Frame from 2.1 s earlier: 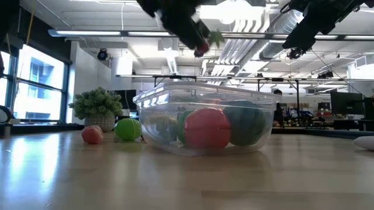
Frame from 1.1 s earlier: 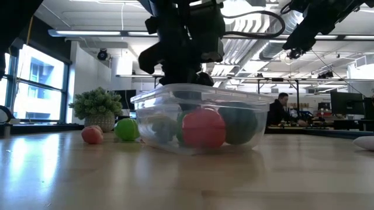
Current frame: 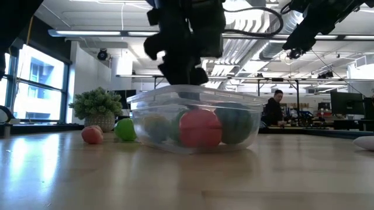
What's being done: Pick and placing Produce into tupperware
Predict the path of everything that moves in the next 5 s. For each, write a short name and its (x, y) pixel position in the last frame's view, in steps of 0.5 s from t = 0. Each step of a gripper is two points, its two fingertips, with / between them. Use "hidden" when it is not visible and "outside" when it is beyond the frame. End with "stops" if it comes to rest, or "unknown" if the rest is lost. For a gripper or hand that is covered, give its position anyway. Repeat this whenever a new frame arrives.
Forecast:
robot's left gripper: (195, 109)/(188, 104) (159, 77)/(155, 72) (131, 98)/(128, 96) (126, 117)/(119, 118) (137, 117)/(126, 118) (140, 121)/(120, 122) (138, 134)/(119, 135) (140, 134)/(124, 135) (140, 134)/(127, 135) (139, 136)/(124, 137) (136, 138)/(122, 139)

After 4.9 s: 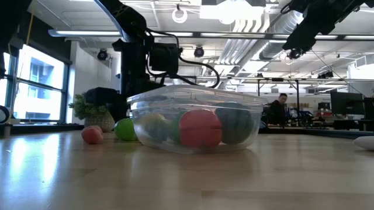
red strawberry: hidden hidden hidden (172, 71) (190, 59) (191, 102) (192, 113) stops
robot's left gripper: (137, 138)/(122, 139) (133, 139)/(122, 139) (140, 125)/(131, 126) (164, 91)/(158, 88) (205, 45)/(197, 38) (200, 97)/(191, 94) (195, 107)/(187, 104) (195, 107)/(188, 104) (197, 107)/(188, 103) (187, 101)/(179, 93) (152, 87)/(147, 85)

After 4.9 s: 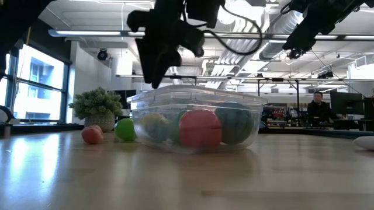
robot's left gripper: (153, 87)/(147, 83) (148, 96)/(145, 94) (150, 90)/(148, 88) (165, 84)/(163, 82) (170, 80)/(168, 79) (170, 80)/(168, 79) (167, 81)/(165, 80) (160, 83)/(157, 80) (157, 84)/(153, 82) (158, 91)/(156, 90) (150, 117)/(148, 116)

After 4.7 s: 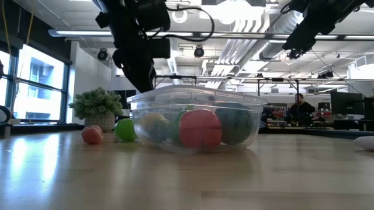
robot's left gripper: (154, 103)/(153, 102) (147, 125)/(145, 125) (147, 127)/(146, 127) (147, 127)/(146, 127) (149, 128)/(146, 128) (144, 136)/(140, 137) (151, 137)/(147, 138) (150, 137)/(147, 138) (150, 137)/(147, 138) (149, 137)/(148, 137) (160, 108)/(160, 108)

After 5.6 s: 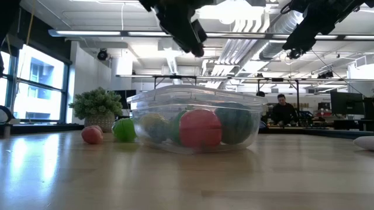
robot's left gripper: (200, 55)/(199, 53) (187, 110)/(185, 110) (183, 112)/(181, 111) (182, 114)/(176, 110) (166, 84)/(161, 80) (138, 67)/(134, 66) (128, 82)/(124, 81) (153, 82)/(149, 82) (167, 73)/(164, 73) (166, 73)/(161, 73) (131, 89)/(121, 90)

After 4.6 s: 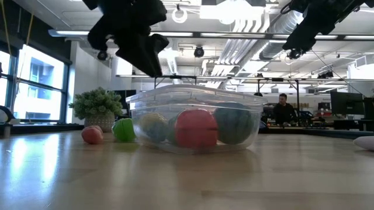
bright green lime: (125, 130) (125, 130) (125, 130) (125, 130) (125, 130) (124, 130) (124, 129) (122, 128) (118, 128) stops
robot's left gripper: (160, 76)/(155, 76) (129, 89)/(119, 91) (131, 91)/(121, 92) (132, 97)/(122, 98) (133, 104)/(122, 105) (136, 110)/(115, 112) (135, 118)/(111, 121) (136, 127)/(111, 130) (132, 132)/(106, 135) stops

